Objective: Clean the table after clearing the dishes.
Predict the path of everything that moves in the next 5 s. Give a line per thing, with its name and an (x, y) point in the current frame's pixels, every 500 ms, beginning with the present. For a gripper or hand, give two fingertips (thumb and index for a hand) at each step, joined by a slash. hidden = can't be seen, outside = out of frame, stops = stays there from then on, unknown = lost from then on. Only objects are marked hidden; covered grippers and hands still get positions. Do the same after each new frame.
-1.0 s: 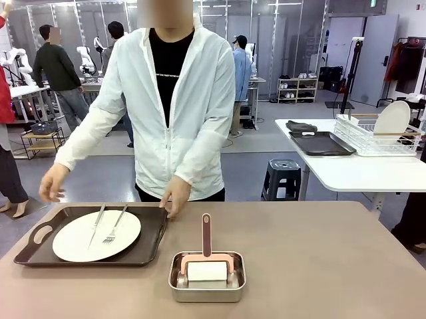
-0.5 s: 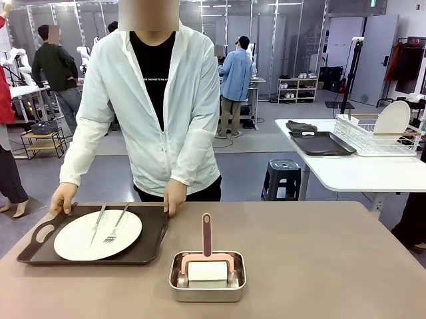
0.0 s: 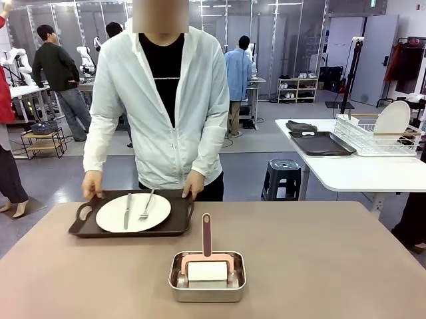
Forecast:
dark brown serving tray: (132, 213) (162, 202) (192, 191) (221, 180) (251, 169) (281, 158) (310, 147) (322, 142) stops
white plate: (133, 213) (163, 202) (192, 190) (221, 179) (251, 168) (280, 157) (310, 146) (320, 142) stops
silver table knife: (127, 211) (159, 201) (190, 190) (222, 180) (253, 169) (285, 158) (316, 148) (329, 144) (327, 143) (317, 131) (308, 104)
silver fork: (147, 205) (175, 195) (202, 185) (230, 175) (257, 165) (285, 156) (312, 146) (323, 142) stops
dark gray cloth: (301, 126) (301, 126) (301, 126) (301, 126) (301, 126) (301, 126) (301, 126) (301, 126) (300, 126) (300, 121) (305, 104)
hand on the left: (100, 196)/(89, 199) (135, 187)/(125, 191) (170, 179)/(162, 184) (205, 170)/(198, 176) (240, 161)/(234, 169) (275, 152)/(270, 161) (310, 144)/(306, 154) (327, 141)/(330, 145) (327, 142)/(327, 148) (317, 132)/(313, 139) (307, 109)/(303, 118)
hand on the right: (184, 196)/(192, 200) outside outside outside outside outside outside outside (293, 125)/(299, 127) outside (295, 97)/(301, 99)
robot's left gripper: outside outside outside outside outside outside outside outside outside (11, 225)/(54, 191) (50, 224)/(83, 196)

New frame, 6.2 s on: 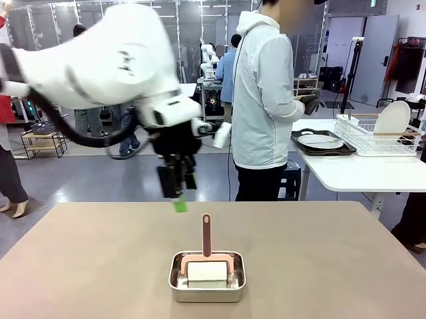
silver table knife: (311, 101) (325, 105) (339, 108) (349, 112) (349, 115) (349, 119) stops
silver fork: (323, 142) (323, 142) (323, 142) (322, 141) (317, 137) (312, 133) (310, 128) (316, 118) (315, 105) (324, 101) (341, 104)
dark gray cloth: (310, 104) (304, 106) (298, 108) (293, 110) (296, 112) (298, 113) (303, 115) (311, 112) (312, 105) (302, 106) (291, 112)
hand on the left: (304, 104)/(302, 112) (320, 103)/(319, 110) (336, 102)/(336, 108) (347, 102)/(347, 108) (335, 109)/(333, 115) (323, 116)/(320, 122) (311, 118)/(307, 125) (304, 108)/(301, 115) (302, 100)/(300, 108) (317, 99)/(316, 105) (340, 102)/(340, 108)
robot's left gripper: (181, 210)/(193, 190) (204, 206)/(210, 187) (205, 206)/(211, 187) (204, 212)/(207, 198) (206, 214)/(208, 203) (207, 220)/(209, 211) (203, 228)/(206, 219) (202, 237)/(204, 229) (204, 241)/(207, 233) (205, 243)/(207, 237) (207, 244)/(207, 242)

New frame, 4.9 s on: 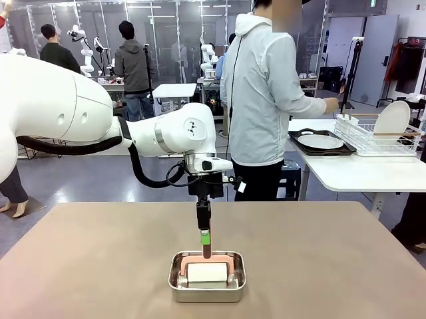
white plate: (320, 142) (320, 142) (320, 142) (320, 142) (321, 142) (307, 127) (310, 120) (313, 122) (317, 123) (320, 124) (337, 112)
silver fork: (339, 102) (349, 113) (348, 120) stops
dark gray cloth: (291, 112) hidden hidden hidden (294, 136) (309, 134) (316, 121) (321, 112) (325, 112) (328, 113) (304, 126)
pink lint roller: (207, 259) (207, 260) (208, 253) (185, 232) (145, 217) (144, 225) (141, 224) (141, 234) (129, 237) (114, 238) (88, 231)
hand on the left: (337, 102)/(338, 107) (348, 106)/(348, 113) (347, 112)/(350, 118) (332, 123)/(330, 130) (321, 139)/(323, 145) (315, 128)/(313, 134) (309, 117)/(307, 124) (307, 118)/(305, 124) (313, 116)/(311, 123) (320, 113)/(319, 120) (333, 110)/(333, 118)
robot's left gripper: (206, 244)/(207, 241) (207, 244)/(207, 243) (208, 237)/(208, 235) (192, 192)/(190, 191) (135, 193)/(130, 193) (138, 207)/(132, 208) (135, 207)/(129, 208) (132, 219)/(127, 221) (124, 225)/(120, 229) (102, 225)/(99, 229) (79, 214)/(75, 217)

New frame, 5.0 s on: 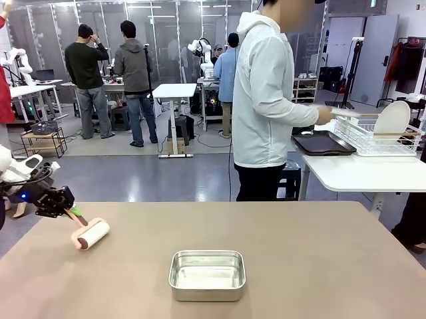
white plate: (337, 112) (375, 97) (379, 115) (382, 121) stops
dark gray cloth: (304, 126) (301, 118) hidden hidden hidden (300, 125) stops
pink lint roller: (88, 231) (73, 226) (67, 223) (72, 207) (81, 192) (103, 195) (119, 203) (124, 207) (126, 207) (136, 208) (151, 218)
hand on the left: (333, 110)/(333, 118) (381, 86)/(378, 94) (385, 98)/(388, 106) (371, 111)/(372, 119) (345, 129)/(342, 135) (284, 162)/(278, 168) (282, 161)/(275, 167) (287, 160)/(281, 165) (283, 163)/(277, 170) (269, 163)/(263, 169) (216, 173)/(211, 179)
hand on the right: outside outside outside outside outside (292, 119)/(298, 122) (293, 125)/(302, 125) outside outside outside (263, 161)/(265, 167)
robot's left gripper: (79, 214)/(75, 217) (66, 208)/(61, 211) (61, 205)/(56, 207) (62, 192)/(57, 195) (74, 171)/(70, 173) (96, 173)/(92, 176) (117, 181)/(112, 183) (121, 185)/(117, 187) (121, 184)/(116, 186) (137, 183)/(133, 184) (148, 195)/(147, 194)

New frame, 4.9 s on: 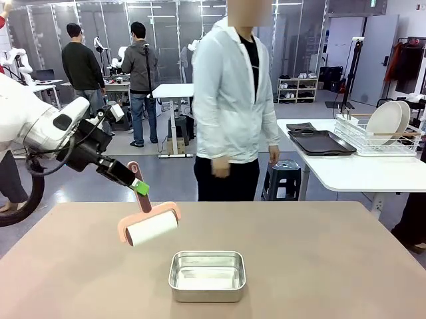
pink lint roller: (148, 215) (166, 233) (159, 229) (166, 237) (206, 264) (210, 257) (215, 251) (215, 249) (212, 257) stops
hand on the left: (228, 172)/(222, 177) (171, 177)/(168, 183) (150, 171)/(146, 178) (159, 178)/(156, 185) outside outside (166, 194)/(162, 201) (158, 196)/(155, 201) outside outside outside
hand on the right: (271, 158)/(274, 165) (229, 171)/(231, 177) (209, 176)/(211, 183) (222, 183)/(224, 190) (237, 189)/(240, 195) (238, 192)/(242, 198) (240, 195)/(243, 201) (232, 196)/(236, 203) (225, 197)/(229, 203) stops
robot's left gripper: (147, 191)/(145, 191) (164, 210)/(164, 207) (158, 207)/(157, 204) (166, 215)/(166, 211) (209, 245)/(211, 238) (222, 229)/(223, 224) (222, 230)/(223, 224) (219, 235)/(220, 230) (214, 243)/(215, 238) (214, 246)/(215, 241) (215, 243)/(216, 236)

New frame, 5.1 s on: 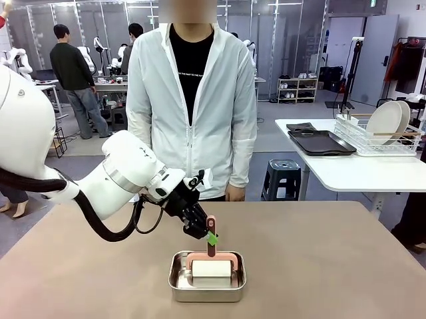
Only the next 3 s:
robot's left gripper: (215, 244)/(216, 234) (212, 239)/(213, 225) (207, 232)/(207, 214) (182, 223)/(181, 205) stops

